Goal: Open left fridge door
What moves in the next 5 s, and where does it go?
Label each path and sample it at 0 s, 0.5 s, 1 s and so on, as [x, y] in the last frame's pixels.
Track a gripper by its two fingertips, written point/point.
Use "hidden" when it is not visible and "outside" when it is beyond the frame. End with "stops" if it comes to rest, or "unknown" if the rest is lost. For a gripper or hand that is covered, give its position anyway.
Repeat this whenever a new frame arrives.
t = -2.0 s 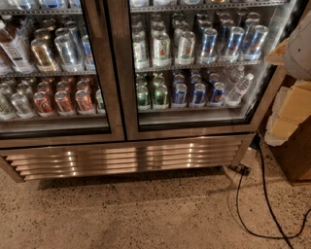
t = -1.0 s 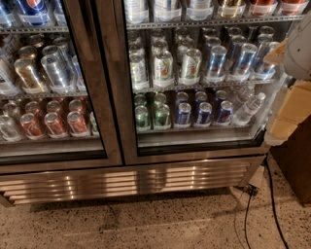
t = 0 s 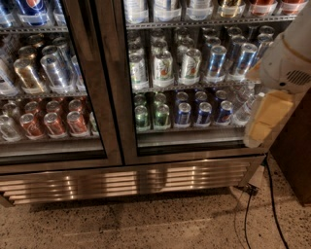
steel-framed glass fridge door: [54, 89] [54, 89] [54, 89] [54, 89] [54, 89] [54, 89] [54, 89] [54, 89] [54, 89] [54, 89] [61, 86]
robot gripper: [246, 76]/[250, 145] [224, 90]/[231, 150] [216, 95]/[223, 151] [202, 99]/[219, 152] [190, 102]/[224, 153] [185, 98]/[219, 147] [182, 96]/[216, 144] [176, 76]/[214, 128] [171, 64]/[211, 118] [168, 62]/[211, 119] [170, 71]/[213, 134]

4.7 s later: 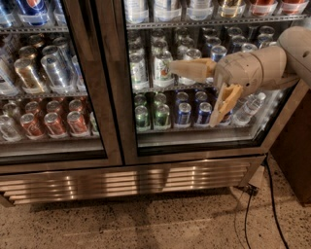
steel-framed glass fridge door: [54, 89] [65, 85] [49, 98] [49, 98] [49, 98] [49, 98] [49, 98] [49, 98] [60, 92] [70, 87] [80, 85]
robot gripper: [170, 66]/[212, 126] [171, 74]/[213, 138] [171, 76]/[213, 142] [166, 62]/[207, 129] [158, 43]/[199, 111] [149, 35]/[189, 103] [138, 55]/[173, 119] [138, 51]/[170, 118] [140, 49]/[168, 118] [141, 48]/[166, 118] [143, 46]/[161, 119]

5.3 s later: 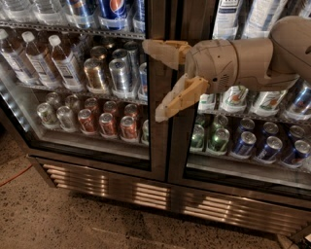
steel-framed glass fridge door: [89, 84] [66, 92] [66, 92] [66, 92] [66, 92] [74, 89] [82, 87] [81, 88] [81, 88] [77, 88] [67, 89]
robot gripper: [143, 45]/[157, 120] [139, 48]/[156, 120] [136, 48]/[151, 118] [116, 41]/[121, 113] [115, 43]/[120, 112] [123, 41]/[120, 107] [127, 41]/[120, 107] [123, 43]/[115, 104] [123, 43]/[104, 86] [119, 47]/[104, 71] [105, 61]/[104, 65]

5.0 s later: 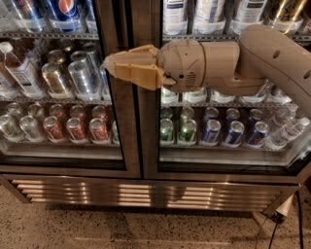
robot gripper: [105, 61]/[104, 65] [105, 60]/[104, 65] [105, 61]/[104, 67] [108, 57]/[107, 78] [117, 42]/[119, 109] [123, 40]/[120, 107] [140, 36]/[129, 103] [150, 33]/[135, 100] [150, 34]/[135, 100] [146, 33]/[129, 100] [134, 30]/[111, 98]

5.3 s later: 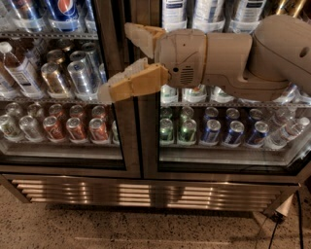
steel-framed glass fridge door: [67, 89] [67, 89] [67, 89] [67, 89] [67, 89] [76, 87] [79, 87] [79, 87] [66, 94] [49, 119] [61, 102]
robot gripper: [125, 27]/[99, 96] [117, 25]/[85, 98] [115, 26]/[80, 100] [115, 29]/[81, 102] [116, 34]/[83, 105] [120, 41]/[86, 104] [121, 43]/[87, 104] [121, 43]/[86, 87] [92, 64]/[90, 67] [90, 62]/[88, 67] [89, 62]/[88, 66]

